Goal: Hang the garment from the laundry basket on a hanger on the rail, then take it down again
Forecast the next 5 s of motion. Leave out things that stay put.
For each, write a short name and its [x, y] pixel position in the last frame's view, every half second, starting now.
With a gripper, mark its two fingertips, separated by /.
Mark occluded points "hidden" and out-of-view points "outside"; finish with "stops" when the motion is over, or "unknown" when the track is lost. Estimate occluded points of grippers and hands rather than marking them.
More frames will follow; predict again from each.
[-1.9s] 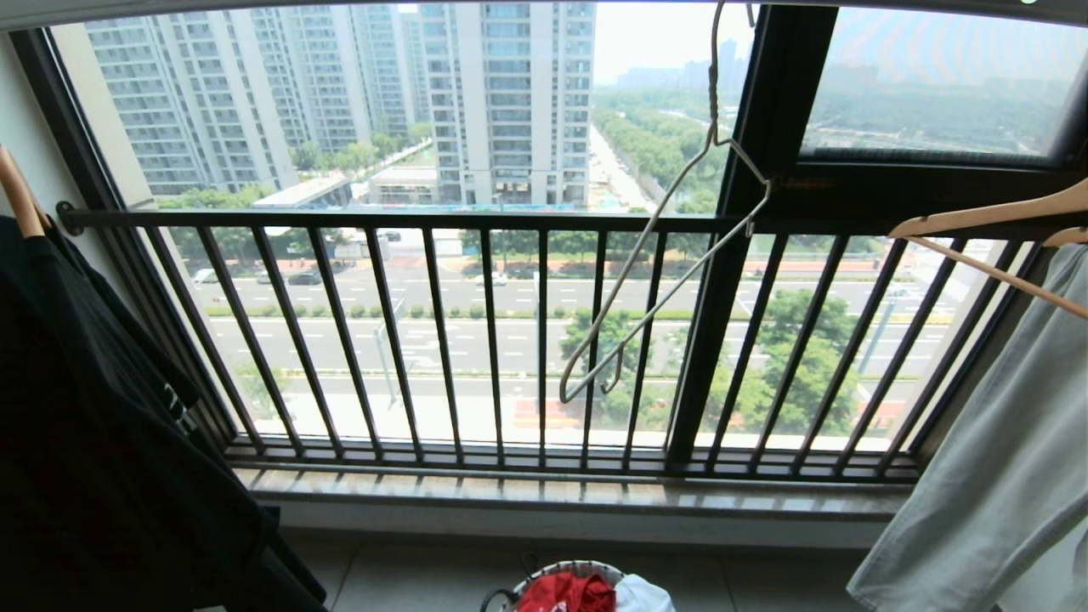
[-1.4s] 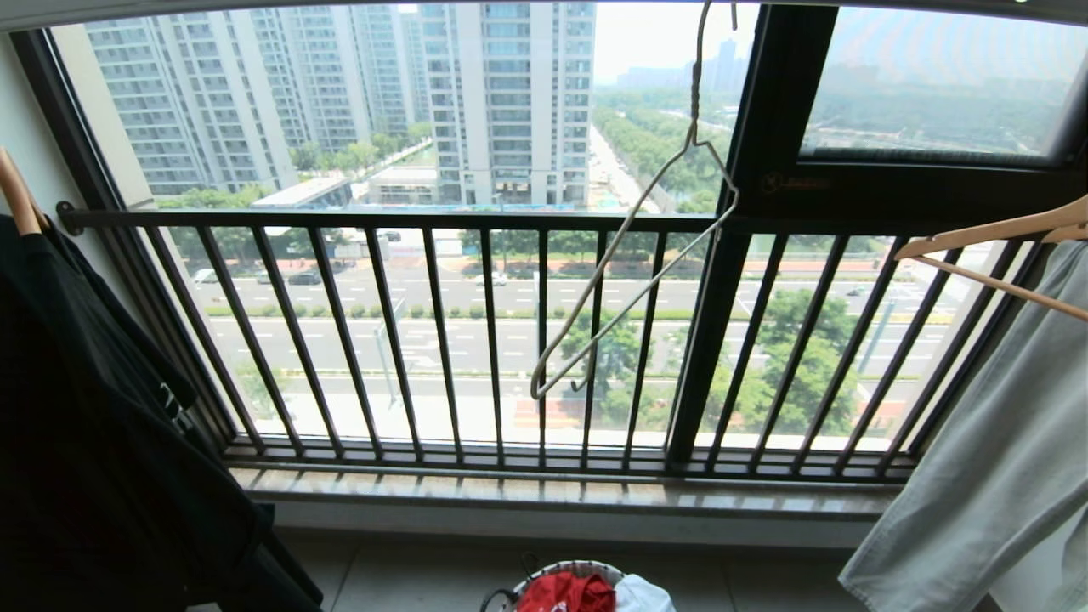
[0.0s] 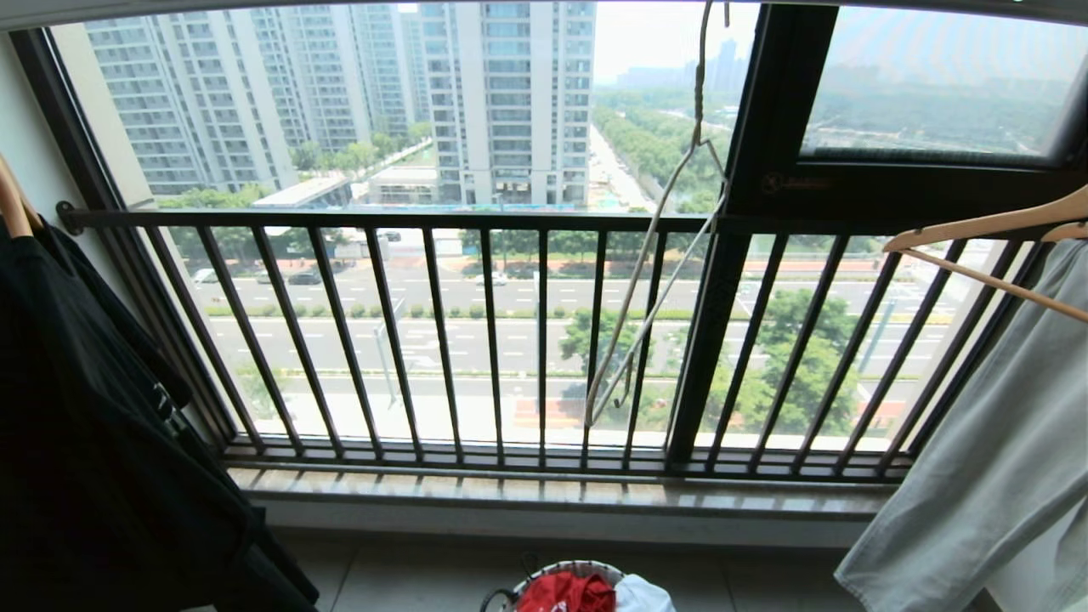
beige wire hanger: [663, 240] [677, 240] [673, 238] [672, 240] [658, 238] [672, 240] [691, 243] [702, 247] [710, 246] [727, 244] [722, 230]
robot's right gripper: outside outside [965, 281]/[966, 281] [885, 231]/[887, 231] [819, 216]/[820, 216] [735, 203]/[775, 203] [672, 173]/[770, 172] [659, 191]/[781, 179] [665, 223]/[789, 205] [692, 237]/[813, 218] [685, 263]/[803, 241]

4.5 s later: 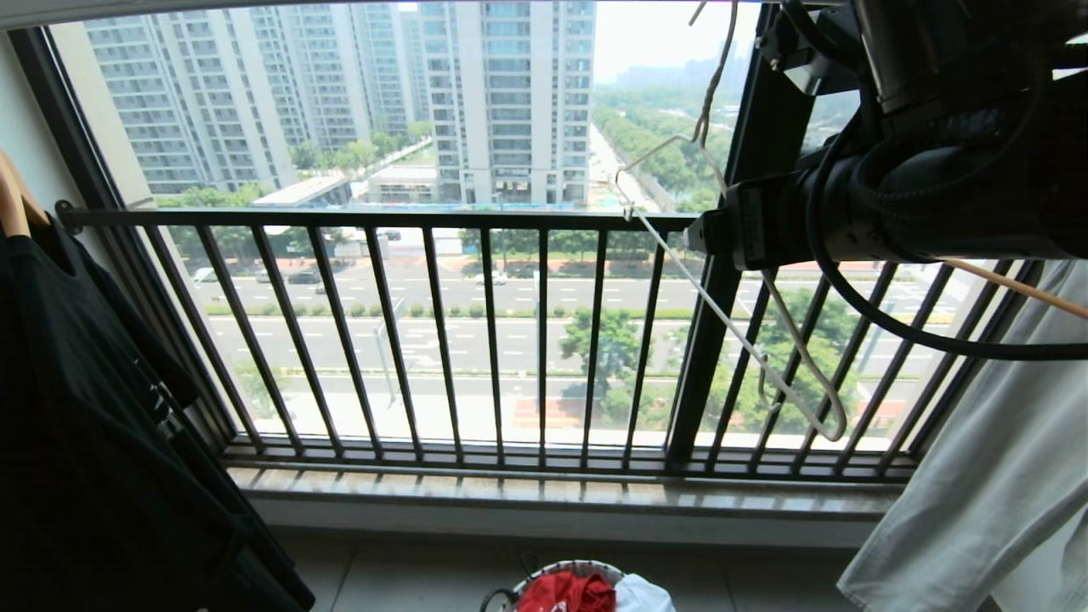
beige wire hanger: [728, 245] [722, 230] [721, 221] [734, 225] [728, 231] [735, 236] [757, 240] [761, 238] [755, 236] [748, 233] [752, 225]
robot's right gripper: [691, 236]/[813, 216] [687, 260]/[806, 238] [678, 293]/[791, 268] [679, 311]/[789, 282] [670, 291]/[779, 260] [695, 287]/[744, 272] [713, 281]/[730, 276] [717, 280]/[734, 275] [732, 269]/[749, 263] [748, 257]/[764, 252] [756, 244]/[762, 242]

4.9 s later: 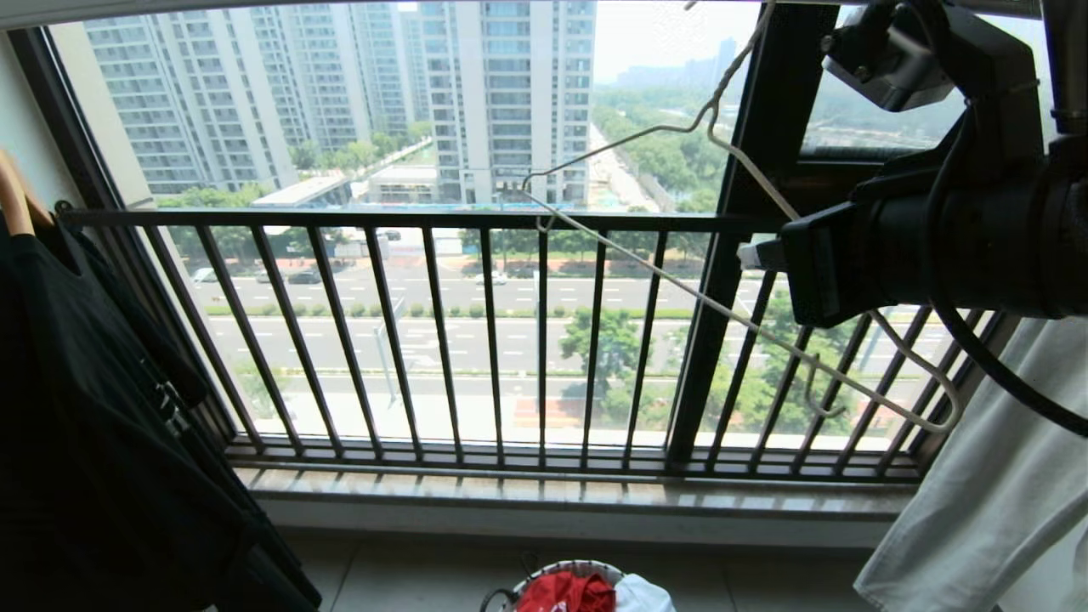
beige wire hanger: [743, 231] [778, 209] [795, 246] [812, 288] [828, 330] [758, 350] [737, 369] [740, 369] [741, 375] stops
red T-shirt: [564, 609] [564, 609] [564, 609] [564, 609] [564, 609] [564, 608] [564, 605] [563, 600] [561, 591] [561, 579] [559, 563]
robot's right gripper: [753, 249]/[759, 247] [761, 231]/[767, 230] [784, 221]/[790, 219] [831, 306]/[834, 303] [856, 381]/[857, 378] [778, 399]/[779, 395] [759, 415]/[760, 411] [766, 415]/[767, 412] [771, 423]/[771, 419] [774, 434]/[775, 429] [774, 435]/[775, 430]

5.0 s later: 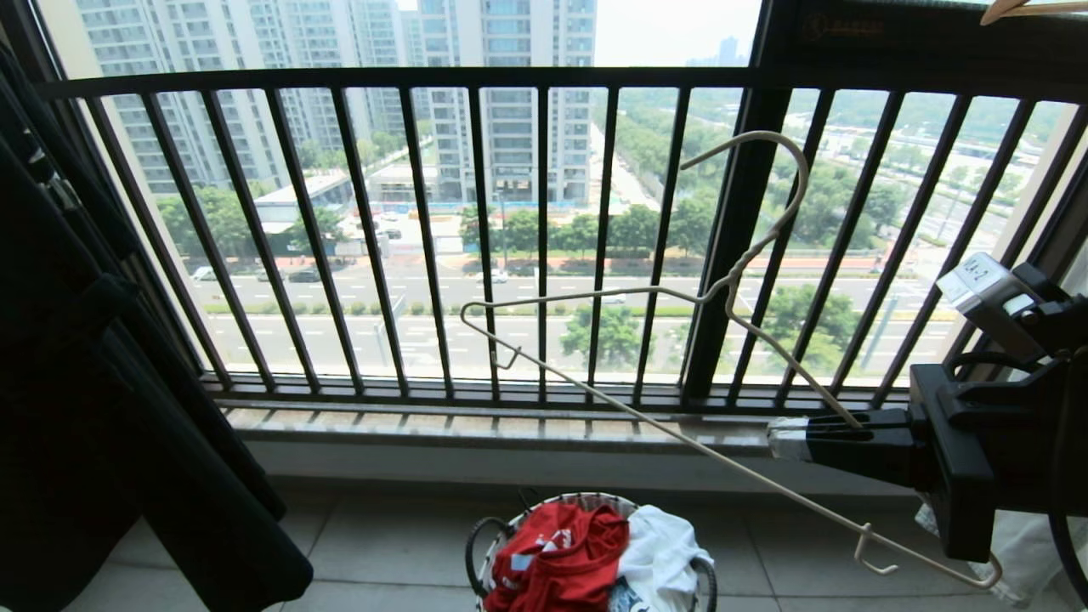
beige wire hanger: [741, 379] [741, 381] [738, 369] [738, 360] [741, 359] [754, 349] [776, 320] [785, 307] [788, 305] [798, 296] [845, 249]
red T-shirt: [559, 563] [558, 547] [558, 539] [558, 535] [558, 531] [558, 522] [558, 511] [559, 501] [559, 494] stops
robot's right gripper: [774, 435]/[775, 430] [775, 437]/[775, 433] [774, 425]/[774, 421] [767, 424]/[767, 420] [771, 418]/[771, 414] [781, 412]/[782, 407] [816, 388]/[816, 383] [820, 388]/[820, 383] [823, 387]/[823, 382] [825, 384]/[825, 379] [829, 360]/[830, 357]

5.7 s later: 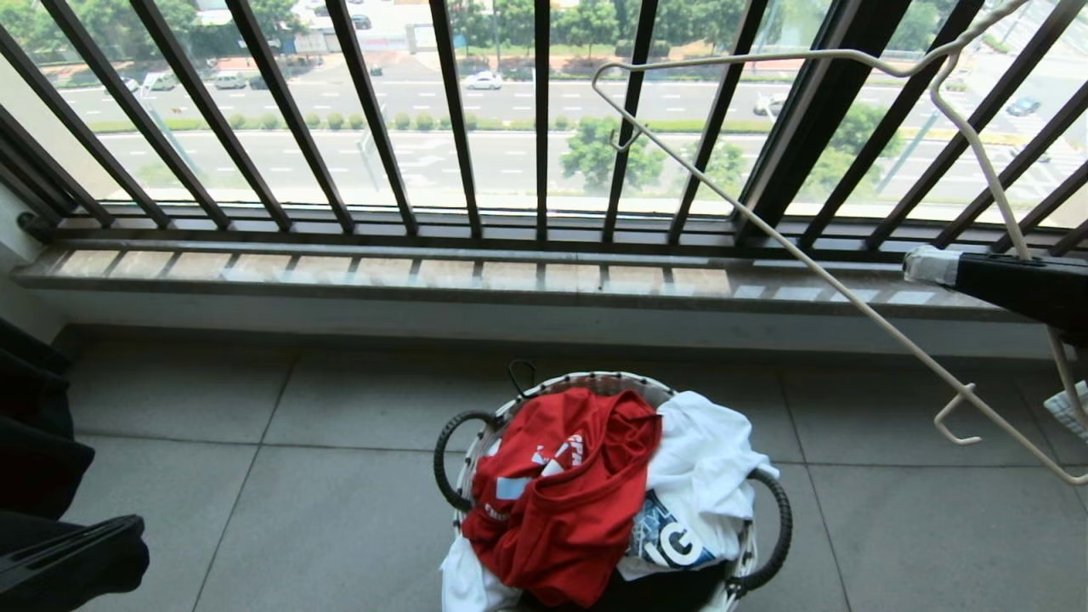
beige wire hanger: [913, 179] [903, 169] [895, 166] [887, 172] [887, 170] [885, 172] [883, 174] [881, 176] [879, 178] stops
red T-shirt: [559, 491] [559, 491] [559, 491] [559, 491] [559, 491] [557, 489] [543, 488] [530, 486] [536, 493] [545, 500] [544, 501]
robot's left gripper: [141, 518]/[145, 519] [428, 521]/[431, 523] [517, 543]/[550, 568] [504, 545]/[562, 586] [525, 543]/[560, 565] [528, 514]/[530, 516] [453, 456]/[456, 457] [427, 489]/[429, 491] outside outside outside
robot's right gripper: [916, 259]/[917, 257] [927, 227]/[928, 227] [903, 236]/[905, 235] [899, 239]/[901, 239] [899, 240]/[900, 239] [898, 241]/[900, 240] [896, 241]/[898, 241] [893, 243]/[894, 242] [887, 246]/[889, 245] stops

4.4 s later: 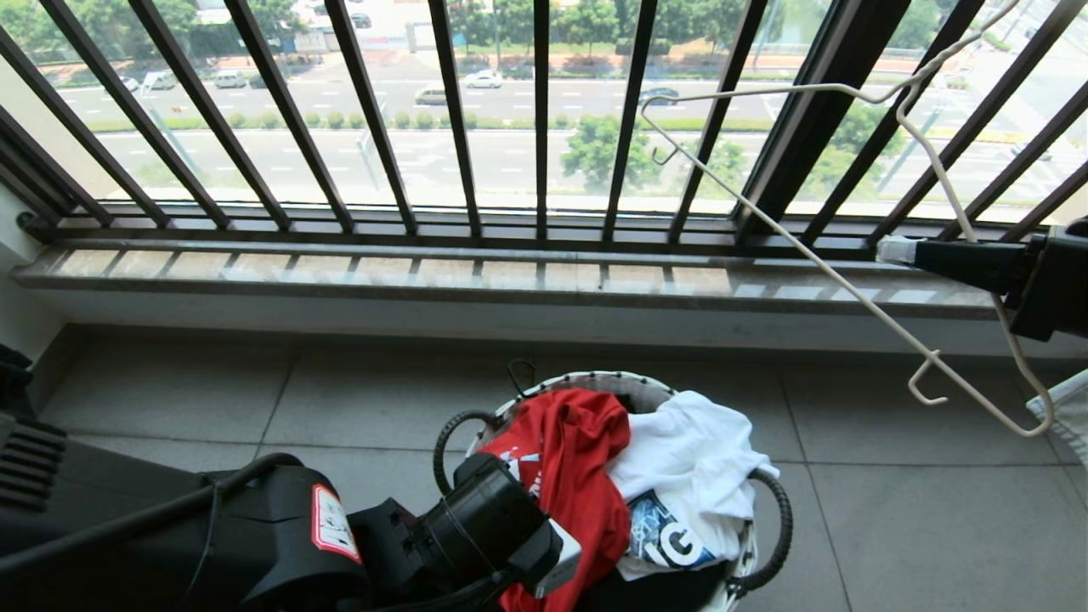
beige wire hanger: [877, 180] [874, 185] [872, 186] [869, 189] [862, 192] [856, 196] [852, 198] stops
red T-shirt: [546, 500] [544, 501] [544, 501] [544, 501] [544, 501] [544, 501] [539, 502] [530, 504] [518, 502] [515, 509] [521, 516]
robot's left gripper: outside outside outside [475, 567]/outside [542, 496]/[545, 498] [557, 436]/[582, 453] [522, 433]/[570, 471] [500, 454]/[534, 487] [451, 458]/[454, 460] [448, 488]/[450, 491] [454, 497]/[465, 513]
robot's right gripper: [888, 246]/[889, 245] [882, 250]/[884, 250] [882, 250]/[884, 249] [880, 251]/[882, 250] [873, 252]/[875, 251] [863, 260]/[865, 259] stops

